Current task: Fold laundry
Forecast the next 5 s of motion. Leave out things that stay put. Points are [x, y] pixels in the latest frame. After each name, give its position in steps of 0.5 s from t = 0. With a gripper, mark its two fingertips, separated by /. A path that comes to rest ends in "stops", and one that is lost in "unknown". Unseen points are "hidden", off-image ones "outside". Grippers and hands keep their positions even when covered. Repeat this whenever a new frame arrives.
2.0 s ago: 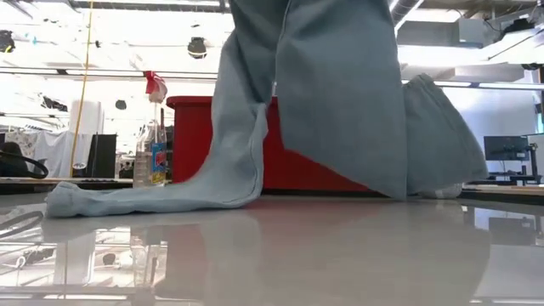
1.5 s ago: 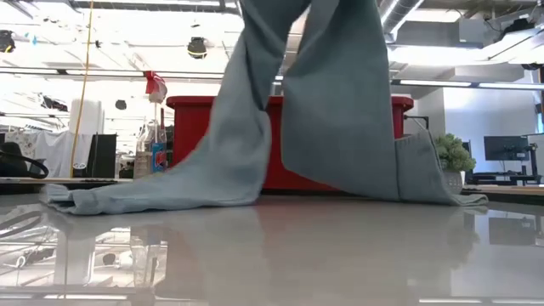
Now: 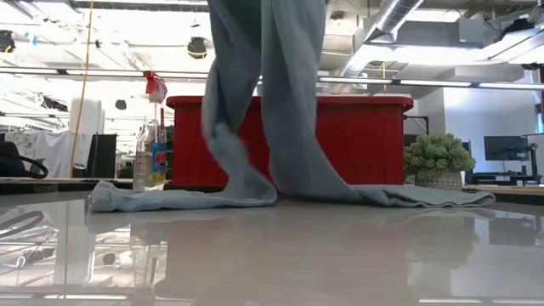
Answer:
light blue jeans: [272, 115] [215, 118] [150, 116] [136, 113] [136, 110] [139, 109] [141, 109] [144, 109] [148, 107] [174, 110] [238, 116]

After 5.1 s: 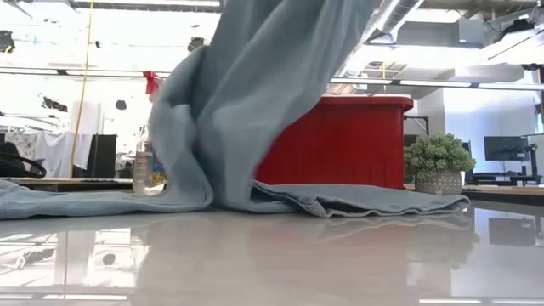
light blue jeans: [251, 117] [255, 115] [260, 112] [280, 117] [351, 144] [300, 126] [269, 114] [282, 112] [282, 112] [269, 104] [228, 97]
robot's left gripper: outside [211, 28]/[212, 9] [179, 64]/[182, 63] [176, 50]/[178, 51] outside outside outside [292, 6]/outside [294, 57]/[317, 51] [277, 1]/[277, 1] outside

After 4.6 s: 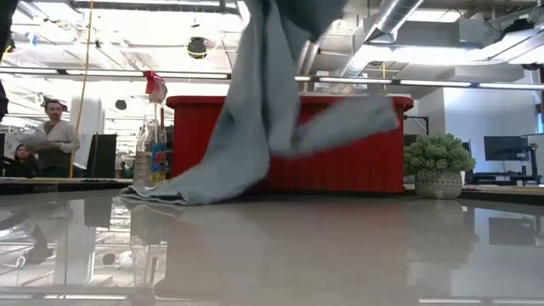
light blue jeans: [265, 102] [218, 96] [204, 81] [222, 87] [265, 105] [289, 113] [304, 115] [344, 123] [323, 116] [280, 136] [274, 148]
robot's left gripper: outside outside outside outside outside outside [312, 38]/[317, 32] outside outside outside outside

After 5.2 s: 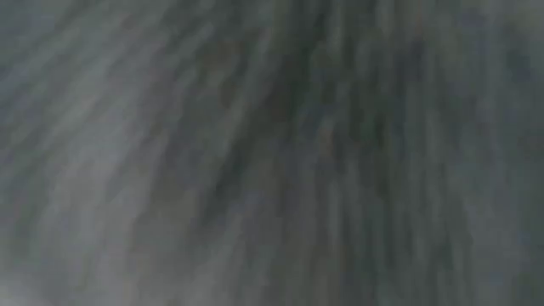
robot's left gripper: outside outside outside outside outside [57, 58]/outside [142, 161]/[97, 58] [157, 9]/[157, 8] outside outside outside
robot's right gripper: outside outside [306, 58]/[306, 63] [305, 67]/[309, 87] outside outside outside outside outside/[272, 13] outside/[257, 47] [265, 107]/[279, 118]

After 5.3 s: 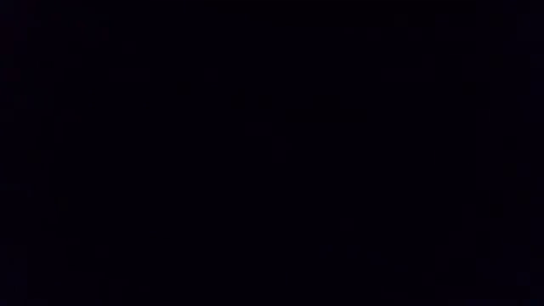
light blue jeans: [272, 153] [272, 153] [272, 153] [272, 153] [272, 153] [272, 153] [272, 153] [272, 153] [272, 153] [274, 153] [293, 163]
robot's left gripper: outside outside outside outside outside outside outside outside outside outside [115, 121]/[110, 85]
robot's right gripper: [253, 130]/[266, 134] [229, 168]/[240, 170] [228, 129]/[229, 129] [250, 144]/[257, 155] [262, 185]/[264, 187] [246, 142]/[247, 143] [246, 146]/[251, 149] [260, 112]/[271, 129] [263, 105]/[274, 133] [258, 188]/[277, 196] [266, 120]/[279, 129]

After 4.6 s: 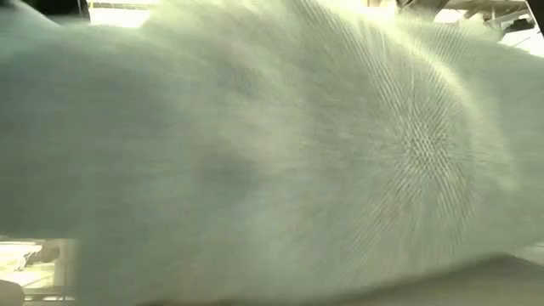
light blue jeans: [276, 153] [298, 166] [298, 166] [306, 163] [302, 170] [287, 168] [287, 168] [292, 155] [296, 141] [308, 141] [325, 148]
robot's left gripper: outside [115, 116]/[109, 80] [141, 96]/[138, 49] [198, 102]/[205, 21] [208, 68]/outside [78, 69]/outside [115, 126]/[121, 62] [103, 177]/[131, 86] [148, 180]/[182, 48] [226, 75]/outside [259, 138]/outside
robot's right gripper: [261, 186]/[279, 192] [276, 92]/[287, 107] [474, 50]/[474, 104] outside [508, 112]/[489, 180] [513, 120]/[489, 186] [521, 116]/[493, 184] [532, 119]/[500, 190] [520, 116]/[492, 187] [501, 105]/[480, 180] [477, 105]/[465, 178]

